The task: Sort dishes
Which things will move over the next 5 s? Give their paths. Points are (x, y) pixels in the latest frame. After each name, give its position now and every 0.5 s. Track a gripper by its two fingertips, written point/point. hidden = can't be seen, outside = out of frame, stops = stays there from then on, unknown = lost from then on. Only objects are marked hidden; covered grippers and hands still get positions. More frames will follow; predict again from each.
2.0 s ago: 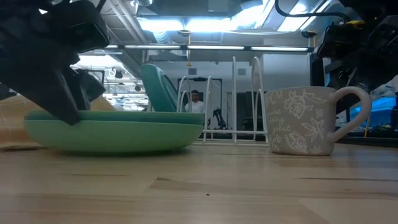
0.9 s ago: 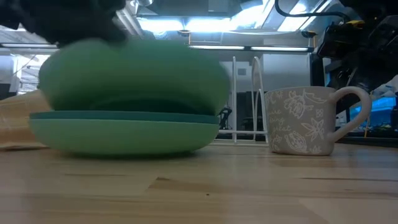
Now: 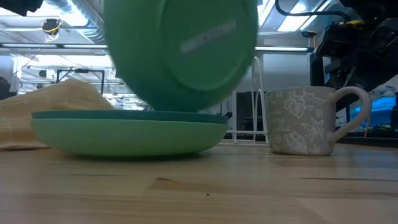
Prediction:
light green plate: (181, 34) (175, 15) (178, 23) (183, 30) (187, 30) (191, 45) (192, 63) (186, 86) (184, 93) (185, 95) (187, 98)
dark teal plate: hidden (164, 100) (164, 100) (164, 100) (164, 100) (164, 100) (163, 100) (158, 100) (155, 100) stops
beige floral mug: (308, 121) (295, 121) stops
white wire dish rack: (208, 107) (208, 107) (208, 107) (208, 107) (208, 107) (207, 107) (206, 107) (202, 107) (199, 107) stops
robot's left gripper: outside outside outside outside outside outside (191, 19)/(191, 19) (185, 43)/(185, 43) (182, 48)/(182, 48) (180, 48)/(184, 45) (197, 15)/(200, 13)
robot's right gripper: (340, 106)/(330, 114) (328, 82)/(315, 91) (311, 65)/(301, 72) (283, 49)/(282, 51) (275, 54)/(280, 53) (266, 56)/(271, 56) (264, 75)/(268, 73) (264, 96)/(267, 92) (264, 97)/(268, 93) stops

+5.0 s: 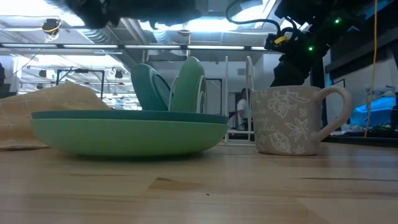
light green plate: (187, 98) (187, 98) (187, 98) (187, 97) (187, 97) (187, 97) (187, 97) (187, 97) (185, 97) (179, 98) (173, 98)
dark teal plate: (154, 100) (154, 100) (154, 100) (154, 100) (154, 100) (154, 100) (154, 100) (154, 100) (153, 100) (146, 100) (138, 100)
white wire dish rack: (199, 107) (199, 107) (199, 107) (199, 107) (199, 107) (199, 107) (199, 107) (199, 107) (198, 107) (191, 106) (182, 106)
robot's left gripper: (197, 15)/(200, 13) (201, 26)/(208, 22) (190, 59)/(199, 53) (192, 58)/(195, 56) (193, 55)/(193, 55) (178, 46)/(179, 46) (204, 37)/(204, 37) (196, 55)/(196, 55) (192, 57)/(192, 57) (184, 60)/(184, 60) (184, 58)/(184, 58)
robot's right gripper: (266, 98)/(269, 94) (266, 100)/(268, 97) (266, 101)/(268, 98) (266, 100)/(268, 98) (266, 100)/(268, 98) (266, 100)/(268, 98) (265, 100)/(268, 97) (265, 100)/(268, 97) (256, 87)/(262, 85) (241, 68)/(248, 68) (236, 59)/(242, 60)

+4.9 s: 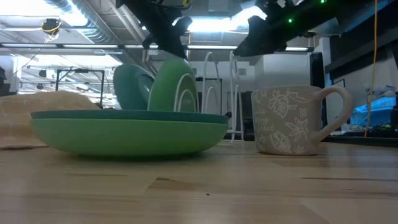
dark teal plate: (138, 100) (138, 100) (139, 100) (139, 100) (140, 100) (141, 100) (147, 100) (150, 101) stops
white wire dish rack: (182, 106) (182, 106) (182, 106) (184, 107) (186, 107) (186, 107) (191, 107) stops
robot's left gripper: (184, 59)/(184, 59) (184, 59)/(184, 59) (184, 58)/(184, 58) (184, 58)/(184, 58) (176, 56)/(176, 56) (153, 68)/(153, 68) (155, 61)/(155, 61) (154, 33)/(154, 33) (125, 22)/(125, 22) (112, 64)/(107, 52) (109, 98)/(97, 87)
robot's right gripper: (234, 55)/(241, 57) (228, 40)/(234, 45) (226, 60)/(234, 61) (236, 64)/(247, 63) (238, 65)/(248, 64) (238, 65)/(249, 64) (238, 65)/(249, 64) (238, 65)/(249, 64) (235, 62)/(245, 61) (235, 59)/(244, 57) (236, 50)/(244, 48)

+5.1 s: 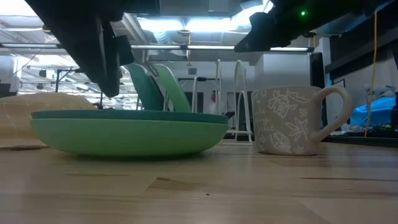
dark teal plate: (130, 128) (130, 128) (130, 128) (131, 129) (131, 122) (132, 113) (138, 112) (144, 107) (137, 72) (159, 41) (189, 12)
light green plate: (129, 137) (129, 137) (129, 137) (130, 137) (131, 129) (131, 120) (138, 128) (146, 137) stops
robot's left gripper: (111, 96)/(99, 83) (99, 114)/(86, 104) (106, 124)/(95, 117) (108, 127)/(101, 124) (108, 110)/(108, 110) (116, 96)/(116, 96) (117, 98)/(117, 98) (123, 87)/(123, 87) (136, 12)/(136, 12) outside outside
robot's right gripper: (236, 50)/(244, 48) (237, 50)/(245, 48) (237, 50)/(245, 48) (237, 51)/(246, 48) (237, 51)/(246, 48) (237, 51)/(246, 48) (237, 51)/(246, 48) (238, 51)/(246, 48) (244, 52)/(253, 46) (254, 35)/(263, 31) (266, 14)/(276, 12)

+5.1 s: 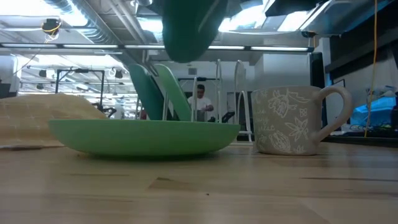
dark teal plate: (195, 6) (198, 14) (198, 21) (209, 22) (211, 36) (210, 52) (205, 77) (206, 92) (206, 94) (206, 96) (206, 98)
robot's left gripper: outside outside outside outside outside outside (208, 35)/(208, 35) (205, 46)/(205, 45) (207, 33)/(209, 32) (208, 20)/(209, 20) (208, 45)/(208, 44)
robot's right gripper: (266, 15)/(276, 13) (266, 16)/(276, 13) (266, 16)/(276, 13) (266, 15)/(275, 13) (266, 16)/(275, 13) (266, 17)/(275, 14) (266, 17)/(275, 14) (266, 17)/(275, 14) (266, 20)/(275, 17) (260, 16)/(269, 16) (259, 17)/(268, 18)

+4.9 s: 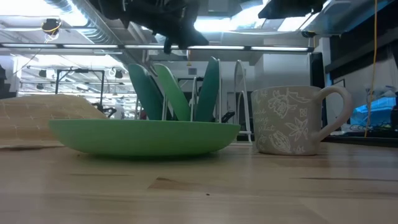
robot's left gripper: (208, 43)/(208, 42) (207, 47)/(211, 41) (209, 39)/(213, 36) (216, 48)/(220, 48) (210, 54)/(213, 55) (201, 54)/(204, 56) (192, 62)/(194, 63) (207, 41)/(210, 41) (215, 54)/(217, 54) (208, 56)/(211, 57) (196, 66)/(198, 68)
robot's right gripper: (259, 16)/(268, 18) (257, 23)/(265, 23) (248, 42)/(257, 42) (247, 44)/(256, 44) stops

